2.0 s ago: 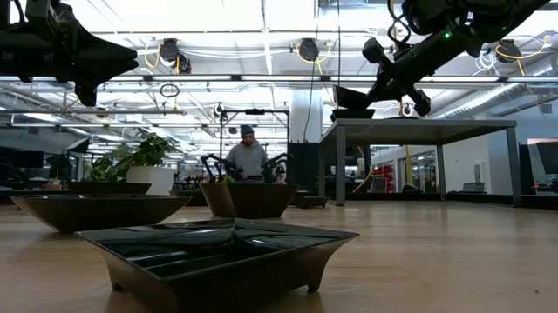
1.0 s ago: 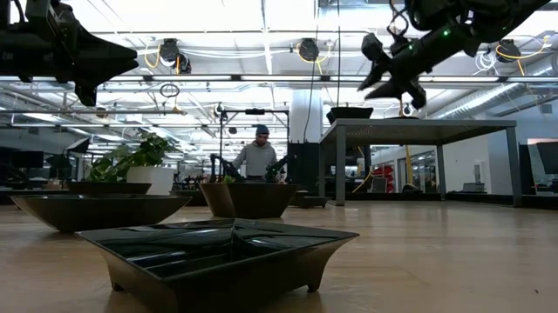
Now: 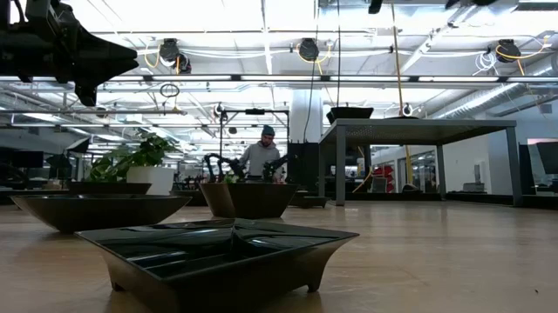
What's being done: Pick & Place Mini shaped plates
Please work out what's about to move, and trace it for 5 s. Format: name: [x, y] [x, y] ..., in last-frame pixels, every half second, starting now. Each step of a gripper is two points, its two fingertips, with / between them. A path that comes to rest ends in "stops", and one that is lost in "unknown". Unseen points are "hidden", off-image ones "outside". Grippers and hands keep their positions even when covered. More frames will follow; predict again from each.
robot's right gripper: outside [303, 26]/[307, 33] [309, 103]/[317, 107] [265, 136]/[271, 140] [287, 162]/[289, 163] [285, 180]/[292, 182] [288, 179]/[292, 177] [286, 170]/[292, 170] [279, 172]/[281, 174] [304, 197]/[303, 193] [293, 187]/[297, 185]

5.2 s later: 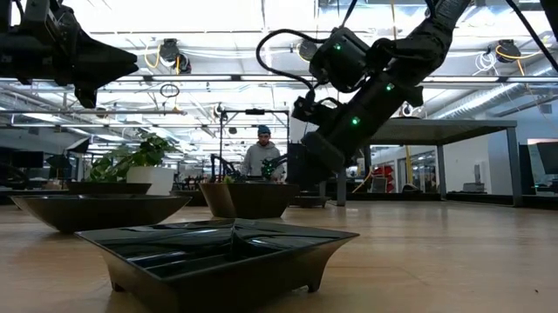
shallow black footed plate: [309, 202] [309, 202] [309, 202] [309, 202] [309, 202] [309, 202] [309, 202] [307, 201] [308, 162] [308, 114] [354, 72]
robot's right gripper: [296, 187]/[300, 185] [300, 191]/[304, 189] [295, 187]/[299, 185] [295, 185]/[300, 183] [281, 152]/[284, 153] [311, 184]/[308, 178] [312, 203]/[310, 195] [312, 210]/[311, 204] [305, 189]/[305, 188] [310, 123]/[310, 123] [349, 51]/[350, 51]

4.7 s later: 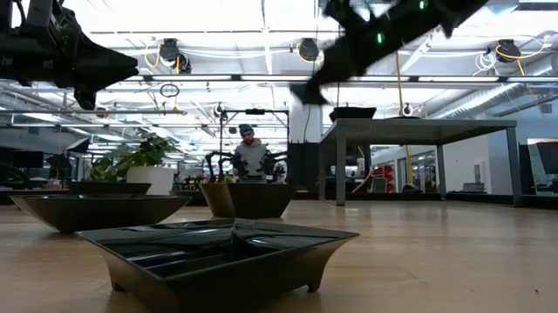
shallow black footed plate: [309, 95] [384, 57] [420, 103] [433, 110] [441, 114] [440, 115] [440, 117] [441, 117] hidden hidden hidden
robot's right gripper: [309, 79]/[309, 79] [383, 59]/[384, 58] [409, 94]/[410, 94] [421, 99]/[421, 99] [438, 110]/[438, 109] [437, 111]/[437, 111] [431, 116]/[431, 116] [433, 118]/[431, 114] [427, 95]/[427, 90] [379, 60]/[382, 67] [396, 70]/[396, 85]

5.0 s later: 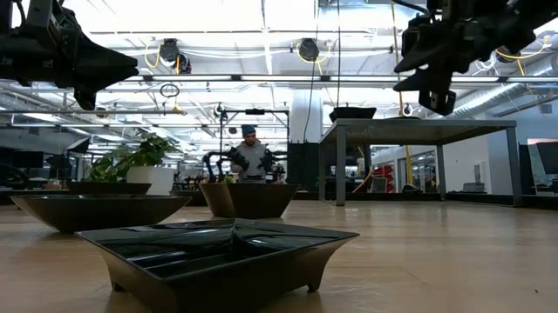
black teardrop mini dish: hidden hidden hidden hidden hidden hidden [437, 118] [393, 77] [391, 79] [402, 96] [399, 109]
robot's right gripper: [396, 70]/[396, 85] [522, 69]/[526, 91] outside outside outside outside [455, 95]/[455, 95] [380, 39]/[380, 39] [386, 72]/[386, 72] [387, 84]/[387, 84] [383, 97]/[383, 97]

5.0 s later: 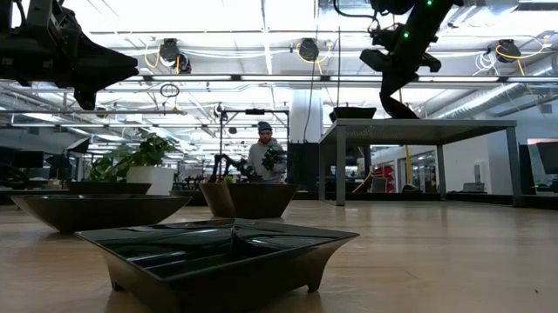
black square mini bowl: [248, 200] [248, 200] [248, 200] [248, 200] [248, 200] [248, 200] [248, 200] [262, 197] [272, 50] [328, 59] [338, 84]
robot's right gripper: [383, 97]/[383, 97] [380, 93]/[386, 92] [337, 40]/[342, 45] [305, 25]/[306, 36] [281, 50]/[280, 60] [300, 158]/[283, 148] [279, 203]/[268, 187] [278, 195]/[278, 195] [280, 32]/[280, 32] [331, 55]/[331, 55] [344, 83]/[344, 83]

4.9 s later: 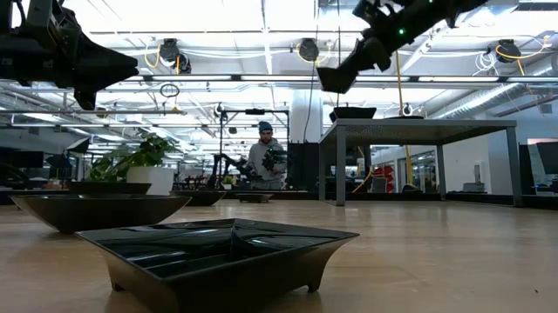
black square mini bowl: [336, 79] [350, 102] [350, 109] stops
black round mini bowl: [108, 196] [108, 196] [108, 196] [108, 196] [108, 196] [108, 196] [108, 196] [108, 196] [108, 196] [125, 188] [190, 160]
robot's left gripper: [140, 70]/[139, 64] [140, 70]/[139, 63] [140, 70]/[139, 64] [140, 70]/[139, 63] [140, 70]/[139, 63] [130, 20]/[128, 11] [129, 8]/outside [167, 73]/[167, 66] [132, 161]/[129, 156] [129, 203]/[125, 204] [190, 168]/[190, 168]
robot's right gripper: [338, 74]/[338, 74] [352, 93]/[352, 93] [352, 94]/[351, 92] [339, 39]/[342, 37] outside outside outside outside outside outside outside

